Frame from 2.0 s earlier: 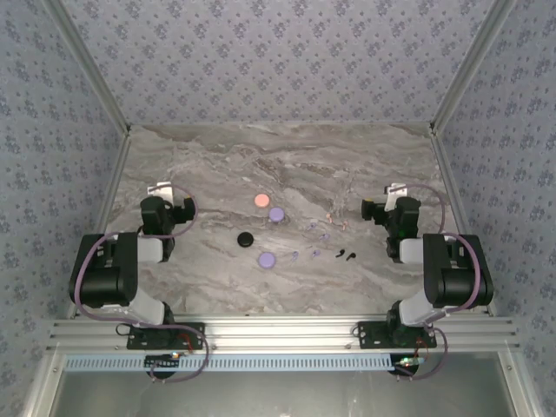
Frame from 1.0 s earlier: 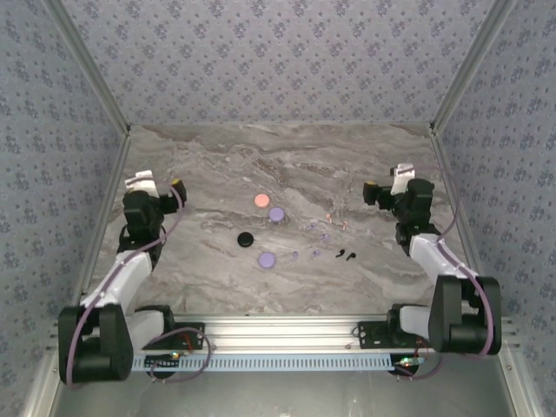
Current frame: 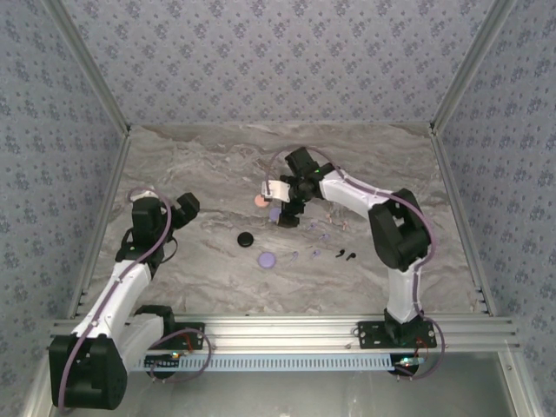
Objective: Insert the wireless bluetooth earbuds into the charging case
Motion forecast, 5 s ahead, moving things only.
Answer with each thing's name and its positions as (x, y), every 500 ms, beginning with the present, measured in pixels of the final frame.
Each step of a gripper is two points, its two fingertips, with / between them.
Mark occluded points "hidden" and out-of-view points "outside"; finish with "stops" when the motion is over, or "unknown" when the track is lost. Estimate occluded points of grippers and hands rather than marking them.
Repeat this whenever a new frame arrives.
purple charging case A: (276, 215) (276, 215) (278, 212) hidden hidden hidden hidden (286, 183) (284, 186) stops
robot's left gripper: (168, 214)/(191, 198) (167, 216)/(190, 200) (170, 212)/(193, 197) (228, 184)/(245, 181) (272, 187)/(283, 189) (281, 191)/(288, 193) (283, 190)/(287, 191) (282, 187)/(285, 188) (282, 191)/(285, 194) (280, 188)/(283, 192) (283, 195)/(286, 199)
robot's right gripper: (279, 220)/(280, 193) (278, 225)/(278, 204) (278, 221)/(278, 208) (285, 198)/(288, 182) (287, 199)/(291, 182) (285, 196)/(289, 178) (283, 195)/(288, 178) (289, 202)/(301, 168) (294, 189)/(311, 167) (288, 185)/(305, 167) (290, 175)/(308, 156)

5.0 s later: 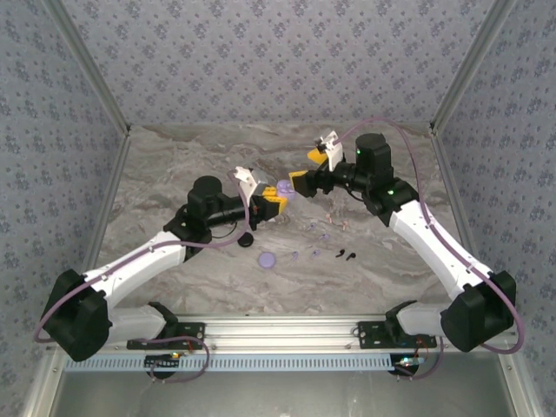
purple charging case A: (286, 189) (283, 198) (280, 196) (281, 198) (281, 199) (281, 200) (283, 198) (289, 194) stops
robot's left gripper: (283, 195)/(286, 199) (279, 204)/(282, 209) (277, 202)/(279, 207) (277, 204)/(280, 209) (277, 206)/(280, 211) (277, 206)/(280, 211) (279, 203)/(282, 208) (287, 200)/(290, 204) stops
robot's right gripper: (290, 175)/(308, 157) (319, 184)/(341, 177) (318, 225)/(334, 226) (319, 234)/(331, 235) (318, 235)/(329, 236) (322, 236)/(329, 236) (319, 222)/(325, 222) (313, 185)/(319, 185) (301, 185)/(307, 184) (297, 183)/(302, 182) (295, 186)/(301, 185)

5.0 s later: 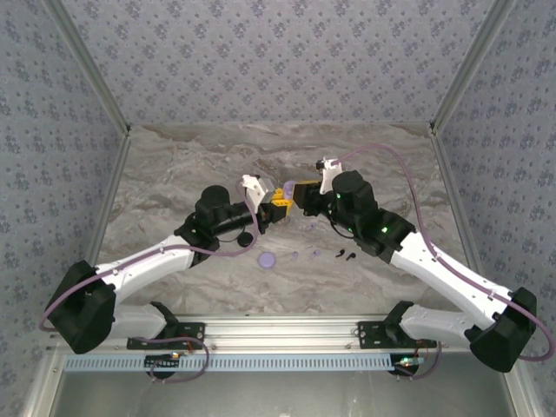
purple charging case A: (291, 190) hidden hidden (273, 191) (273, 192) (273, 192) (275, 193) (280, 193) (284, 194) stops
robot's left gripper: (290, 196)/(292, 201) (289, 194)/(292, 199) (275, 196)/(278, 200) (270, 197)/(274, 201) (270, 198)/(274, 202) (270, 198)/(274, 202) (270, 198)/(274, 202) (279, 201)/(282, 205) (284, 200)/(287, 203) stops
robot's right gripper: (295, 186)/(301, 185) (287, 184)/(310, 179) (316, 195)/(347, 197) (313, 224)/(331, 226) (309, 225)/(322, 227) (310, 225)/(316, 226) (313, 224)/(316, 224) (311, 189)/(315, 189) (289, 192)/(292, 191) stops

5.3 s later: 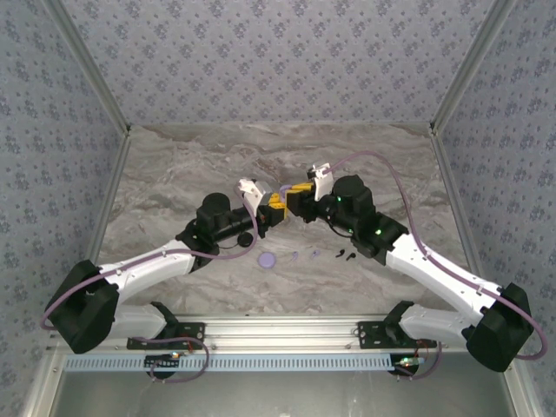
purple charging case A: (287, 194) (288, 193) (293, 183) (295, 173) (297, 176) (298, 180) (298, 186) (300, 191) (305, 190) (302, 195) (300, 201)
purple earbud A: hidden hidden (297, 185) (300, 174) hidden hidden hidden hidden hidden hidden hidden
purple earbud B: hidden (286, 196) (290, 186) (291, 175) hidden hidden hidden hidden hidden hidden hidden
robot's left gripper: (286, 200)/(289, 204) (287, 200)/(290, 203) (291, 191)/(293, 196) (293, 177)/(296, 182) (294, 178)/(296, 184) (296, 180)/(298, 185) (298, 183)/(300, 189) (293, 196)/(296, 199) (304, 194)/(307, 195) (299, 203)/(305, 204) (279, 190)/(293, 194)
robot's right gripper: (286, 193)/(293, 189) (296, 179)/(316, 170) (301, 178)/(320, 167) (306, 169)/(327, 156) (286, 178)/(301, 166) (287, 186)/(298, 169) (297, 179)/(319, 163) (338, 176)/(371, 169) (344, 181)/(374, 182) (344, 182)/(374, 184) (341, 193)/(371, 193)

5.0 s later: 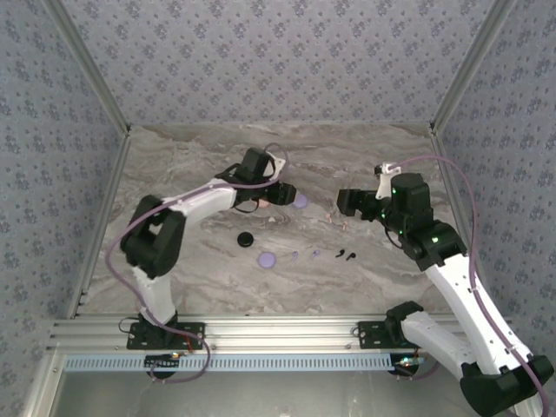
purple charging case B: (267, 260) (267, 260) hidden hidden hidden hidden (295, 186) (297, 184) (300, 183) stops
robot's left gripper: (279, 190)/(293, 195) (235, 177)/(257, 181) (207, 181)/(232, 181) (205, 183)/(231, 182) (208, 184)/(234, 183) (242, 174)/(261, 181) (273, 179)/(286, 191) (294, 186)/(298, 191) (296, 184)/(298, 186) (298, 190)/(300, 193) (300, 187)/(302, 191)
robot's right gripper: (342, 193)/(372, 193) (285, 249)/(309, 237) (257, 268)/(277, 251) (261, 267)/(277, 254) (267, 259)/(277, 250) (287, 205)/(298, 193) (292, 195)/(301, 180) (295, 194)/(303, 179) (295, 204)/(312, 173) (315, 193)/(337, 171) (308, 188)/(326, 173)

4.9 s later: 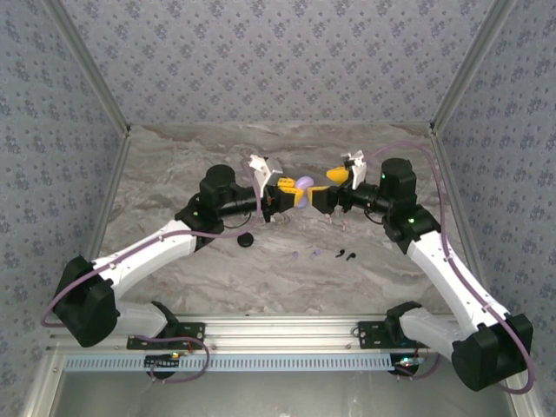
purple charging case B: (303, 185) (303, 183) (298, 184) (290, 188) (285, 189) (285, 189) (284, 189) (286, 190) (288, 190) (291, 191) (293, 192)
robot's left gripper: (300, 188)/(302, 191) (300, 187)/(302, 191) (298, 189)/(300, 193) (285, 196)/(287, 200) (282, 196)/(284, 200) (281, 196)/(284, 200) (281, 196)/(284, 200) (281, 197)/(284, 200) (283, 195)/(285, 199) (288, 198)/(291, 202) (290, 199)/(292, 203)
robot's right gripper: (308, 189)/(327, 175) (309, 176)/(327, 163) (317, 178)/(337, 166) (324, 214)/(346, 215) (312, 246)/(329, 248) (310, 251)/(324, 252) (309, 252)/(320, 253) (311, 250)/(317, 251) (312, 215)/(318, 215) (313, 185)/(318, 184) (302, 182)/(307, 181)

